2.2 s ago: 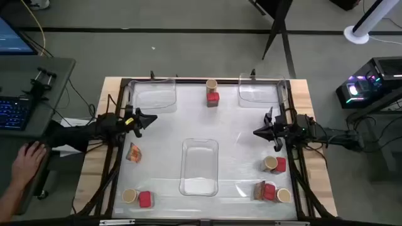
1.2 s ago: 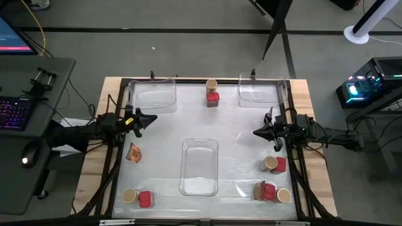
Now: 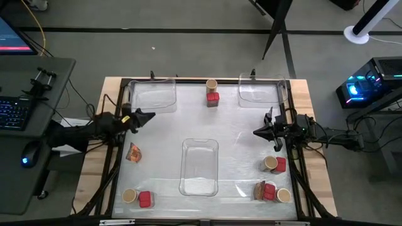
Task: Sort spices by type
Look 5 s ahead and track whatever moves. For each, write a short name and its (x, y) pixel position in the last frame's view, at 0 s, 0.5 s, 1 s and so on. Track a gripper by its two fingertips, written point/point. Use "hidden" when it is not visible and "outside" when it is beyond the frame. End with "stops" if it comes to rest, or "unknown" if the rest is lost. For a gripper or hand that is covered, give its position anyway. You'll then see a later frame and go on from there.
round spice jar with tan lid: (212, 87) (212, 87) (212, 87) (212, 87) (212, 87) (212, 87) (212, 87) (210, 90) (202, 99) (193, 107) (190, 107)
robot's left gripper: (155, 114)/(155, 114) (163, 106)/(163, 108) (176, 109)/(178, 116) (177, 95)/(181, 102) (195, 72)/(200, 76) (211, 76)/(216, 80) (214, 82)/(214, 82) (211, 86)/(211, 86) (198, 94)/(198, 94) (190, 101)/(190, 101) (190, 95)/(191, 98)
robot's right gripper: (253, 133)/(253, 133) (253, 133)/(253, 133) (253, 132)/(253, 132) (269, 101)/(269, 101) (241, 91)/(246, 88) (241, 80)/(248, 77) (242, 82)/(250, 79) (242, 84)/(249, 80) stops

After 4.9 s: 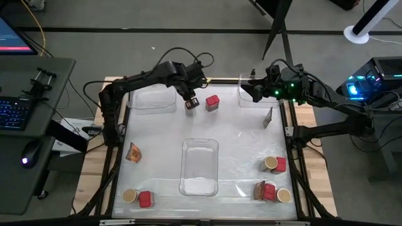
round spice jar with tan lid: (190, 107) (190, 108) (190, 108) (190, 109) (188, 103) (171, 94) (146, 91) (143, 94) stops
robot's left gripper: (191, 95)/(191, 96) (187, 96)/(192, 105) (187, 97)/(193, 107) (188, 101)/(193, 111) (189, 103)/(192, 110) (167, 74)/(174, 81) (138, 93)/(148, 95) (135, 93)/(145, 95) (136, 91)/(148, 91) (142, 84)/(153, 83) (154, 100)/(155, 100)
robot's right gripper: (241, 86)/(248, 82) (240, 88)/(246, 84) (233, 92)/(240, 87) (233, 92)/(240, 88) (233, 92)/(240, 87) (233, 92)/(240, 87) (233, 92)/(240, 87) (233, 91)/(240, 87) (233, 91)/(240, 87) (233, 91)/(240, 87) (230, 92)/(237, 87)

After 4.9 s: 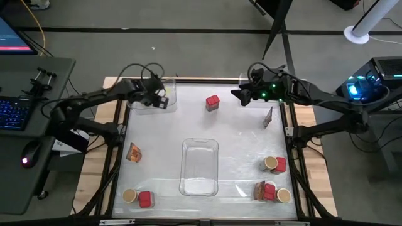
robot's left gripper: (154, 101)/(158, 102) (152, 97)/(152, 97) (146, 96)/(146, 96) (143, 91)/(143, 91) (160, 96)/(160, 96) (172, 101)/(172, 101) (174, 106)/(174, 106) (172, 93)/(172, 93) (178, 113)/(178, 113) (180, 108)/(180, 108) (180, 105)/(180, 105)
robot's right gripper: (231, 91)/(238, 87) (228, 92)/(236, 88) (228, 91)/(235, 87) (228, 91)/(235, 87) (228, 92)/(235, 88) (228, 92)/(235, 88) (228, 92)/(235, 88) (230, 86)/(236, 81) (238, 128)/(243, 121) (271, 172)/(272, 172) (273, 167)/(273, 167)

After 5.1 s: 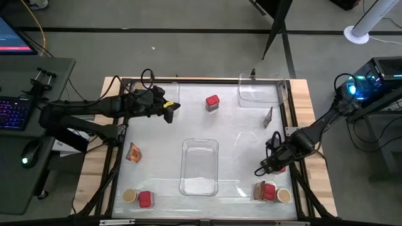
round spice jar with tan lid: hidden (259, 153) (233, 132) (207, 127) (195, 123) (193, 123) (191, 124) (191, 124) (191, 124) (191, 124) hidden
robot's left gripper: (180, 105)/(180, 105) (182, 107)/(182, 107) (185, 111)/(185, 111) (185, 112)/(185, 112) (185, 112)/(185, 112) (187, 111)/(187, 114) (196, 104)/(198, 118) (194, 110)/(196, 123) (192, 113)/(194, 126) (191, 116)/(193, 128) (191, 109)/(194, 118)
robot's right gripper: (273, 166)/(273, 166) (263, 149)/(263, 149) (236, 131)/(236, 131) (209, 120)/(209, 120) (188, 115)/(188, 115) (214, 92)/(214, 92) (249, 86)/(249, 86) (248, 88)/(248, 88) (246, 90)/(246, 90) stops

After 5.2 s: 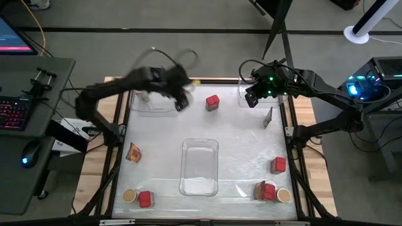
robot's left gripper: (180, 89)/(185, 97) (149, 81)/(157, 86) (151, 88)/(159, 91) (145, 86)/(157, 89) (148, 78)/(160, 81) (159, 98)/(160, 99) (159, 95)/(159, 95) (155, 91)/(155, 91) (160, 94)/(160, 94) (181, 102)/(181, 102) (183, 98)/(183, 98)
robot's right gripper: (246, 90)/(246, 90) (246, 90)/(246, 90) (245, 90)/(245, 90) (245, 90)/(245, 90) (245, 90)/(245, 90) (245, 90)/(245, 90) (244, 89)/(244, 89) (244, 89)/(244, 89) (245, 90)/(245, 90) (262, 143)/(262, 143) (284, 200)/(284, 200)

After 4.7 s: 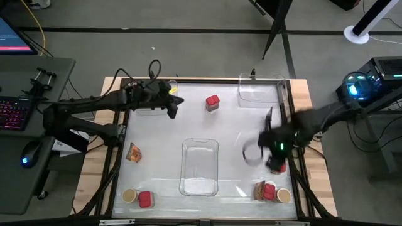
round spice jar with tan lid: (281, 195) (281, 195) (281, 195) (283, 196) (288, 190) (282, 181) (267, 171) (244, 153) (220, 133) (200, 122) (192, 123)
robot's left gripper: (184, 100)/(184, 100) (183, 97)/(183, 97) (183, 97)/(183, 97) (183, 98)/(183, 98) (183, 98)/(183, 98) (183, 98)/(183, 98) (183, 98)/(183, 98) (183, 98)/(183, 98) (191, 106)/(191, 106) (182, 111)/(182, 111) (182, 106)/(182, 107)
robot's right gripper: (273, 172)/(273, 172) (289, 201)/(289, 201) (285, 196)/(285, 196) (285, 197)/(285, 197) (289, 187)/(289, 187) (282, 178)/(282, 178) (267, 171)/(267, 171) (242, 147)/(242, 147) (224, 119)/(224, 119) (195, 119)/(195, 119) (209, 98)/(209, 98)

